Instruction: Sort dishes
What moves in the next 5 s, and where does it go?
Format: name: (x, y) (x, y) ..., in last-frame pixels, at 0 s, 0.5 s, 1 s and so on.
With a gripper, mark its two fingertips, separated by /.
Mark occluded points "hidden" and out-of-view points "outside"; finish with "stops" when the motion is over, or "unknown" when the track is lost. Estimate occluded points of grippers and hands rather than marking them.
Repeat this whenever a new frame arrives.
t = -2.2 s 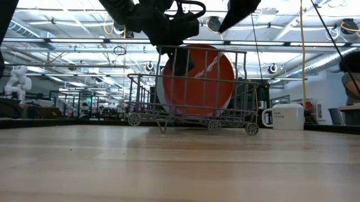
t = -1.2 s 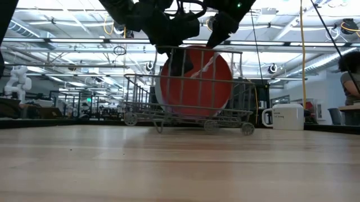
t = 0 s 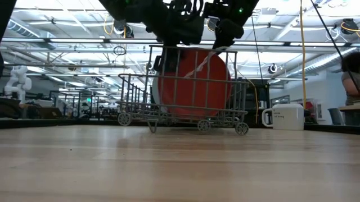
red plate: (194, 83) (175, 67) (181, 80) (182, 85) (183, 94) (184, 99) (185, 100) (192, 85) (198, 52) (208, 12) (214, 2)
wire dish rack: (183, 96) (183, 95) (183, 95) (183, 95) (183, 95) (183, 95) (183, 95) (188, 95) (193, 95) stops
robot's left gripper: (188, 43)/(185, 56) (191, 22)/(191, 35) (185, 22)/(189, 34) (175, 1)/(181, 11) outside/(172, 4) (163, 5)/(168, 15) (162, 5)/(168, 15) (161, 6)/(167, 15) (166, 17)/(168, 22) outside outside
robot's right gripper: (209, 59)/(209, 59) (211, 60)/(211, 60) (209, 59)/(209, 59) (209, 58)/(207, 57) (209, 61)/(206, 60) (199, 90)/(198, 89) (196, 83)/(196, 83) (195, 87)/(195, 87) (200, 33)/(200, 33) (206, 15)/(206, 15) (207, 23)/(207, 23)

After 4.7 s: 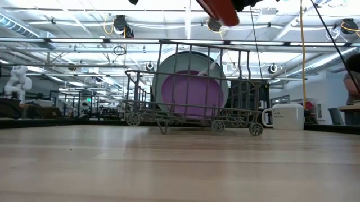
red plate: (214, 0) (214, 3) (218, 2) (222, 1) (222, 0) (214, 2) (208, 1) (202, 7) (195, 13) (188, 3) (184, 2)
robot's left gripper: outside outside outside outside outside (185, 1)/(185, 2) (177, 14)/(177, 14) (175, 20)/(175, 21) (173, 23)/(173, 24) outside outside
robot's right gripper: (207, 9)/(207, 9) (204, 24)/(204, 24) (202, 26)/(202, 26) (202, 27)/(202, 27) (201, 25)/(201, 26) (199, 26)/(198, 28) (195, 15)/(195, 17) outside outside outside outside

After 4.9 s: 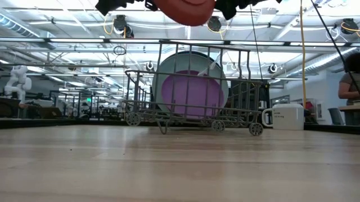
red plate: (184, 2) (184, 1) (185, 5) (190, 14) (200, 49) (201, 54) (199, 43) (201, 44) (205, 48) (204, 46) (197, 42)
robot's left gripper: outside outside outside (155, 5)/outside (157, 10)/(152, 5) (160, 12)/(156, 7) (170, 26)/(168, 22) (165, 42)/(163, 38) (173, 31)/(170, 27) (174, 27)/(170, 22) (176, 22)/(171, 16)
robot's right gripper: outside/(210, 4) outside outside (222, 9)/(222, 9) (223, 37)/(223, 37) (224, 38)/(224, 38) (223, 16)/(223, 16) (228, 23)/(228, 23) (230, 23)/(230, 23) (232, 20)/(232, 20) (227, 20)/(227, 20)

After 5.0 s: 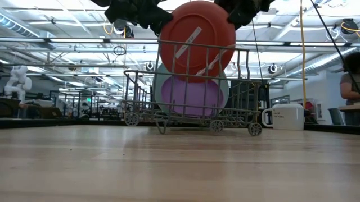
red plate: (197, 42) (192, 43) (187, 44) (180, 33) (165, 19) (154, 7) (152, 0) (153, 0) (148, 0) stops
wire dish rack: (193, 95) (193, 95) (193, 95) (193, 95) (193, 95) (193, 95) (193, 95) (193, 95) (177, 95) (161, 95) (154, 95)
purple plate: (192, 96) (192, 96) (192, 96) (192, 96) (192, 96) (192, 96) (192, 96) (192, 96) (184, 96) (175, 95) (172, 95)
large pale green plate: (191, 88) (191, 88) (191, 88) (191, 88) (191, 88) (191, 88) (191, 88) (191, 88) (186, 88) (182, 87) (181, 87)
large dark blue-rimmed plate: (191, 85) (191, 85) (191, 85) (191, 85) (191, 85) (191, 85) (191, 85) (191, 85) (187, 85) (184, 85) (183, 85)
robot's left gripper: (176, 22)/(171, 16) (171, 21)/(171, 21) (172, 26)/(172, 26) (168, 13)/(168, 13) (150, 5)/(150, 5) outside outside outside outside stops
robot's right gripper: (227, 20)/(227, 20) (224, 26)/(222, 28) (230, 6)/(225, 13) (227, 38)/(222, 44) (221, 20)/(219, 22) (215, 50)/(215, 50) (240, 72)/(240, 72) (255, 90)/(255, 90) (236, 103)/(236, 103) (217, 90)/(217, 90) (222, 64)/(222, 64)

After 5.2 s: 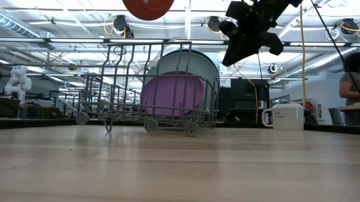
red plate: (148, 0) (148, 0) (148, 0) (148, 0) (151, 0) (160, 5) (168, 13) (174, 31) (180, 48) (185, 64) (184, 69)
wire dish rack: (154, 95) (154, 95) (156, 95) (190, 95) (206, 95) (205, 95) stops
purple plate: (172, 95) (172, 95) (175, 94) (198, 92) (214, 89) stops
large pale green plate: (181, 87) (181, 87) (185, 86) (223, 81) (248, 74) (246, 73) stops
tan plate: hidden hidden hidden (205, 96) (224, 92) (222, 92) stops
large dark blue-rimmed plate: (183, 85) (183, 85) (188, 84) (233, 80) (263, 71) (261, 71) stops
large cream-rimmed plate: hidden hidden hidden (237, 80) (271, 70) (268, 70) stops
robot's left gripper: outside outside outside outside outside outside outside outside (188, 6)/(188, 6) (190, 29)/(190, 29) (191, 40)/(191, 40)
robot's right gripper: (224, 65)/(223, 65) (219, 82)/(210, 75) (220, 87)/(219, 86) (224, 83)/(223, 82) (213, 60)/(212, 60) (206, 52)/(204, 54) (211, 32)/(202, 36) outside outside outside outside

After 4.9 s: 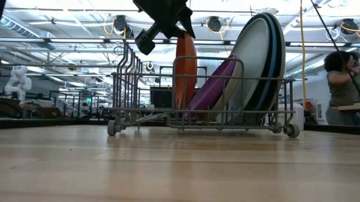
red plate: (186, 72) (178, 58) (180, 65) (178, 76) (195, 63) (193, 70) (192, 70) (193, 70) (189, 73) (188, 73) (193, 67)
wire dish rack: (203, 95) (205, 96) (205, 96) (206, 96) (217, 96) stops
purple plate: (211, 89) (212, 89) (212, 89) (213, 89) (220, 88) stops
large pale green plate: (245, 72) (245, 73) (245, 73) (246, 73) (254, 73) stops
tan plate: (220, 91) (222, 92) (222, 92) (223, 92) (230, 92) stops
large dark blue-rimmed plate: (259, 70) (259, 71) (259, 71) (260, 71) (268, 71) stops
large cream-rimmed plate: (267, 69) (267, 70) (267, 70) (268, 70) (276, 70) stops
robot's left gripper: (192, 40)/(192, 39) (185, 25)/(185, 24) (186, 31)/(186, 30) (190, 43)/(191, 43) (200, 23)/(200, 23) (196, 36)/(197, 35) (195, 38)/(202, 29) (196, 34)/(207, 18) (194, 36)/(207, 22) (195, 36)/(207, 22) (198, 29)/(209, 14)

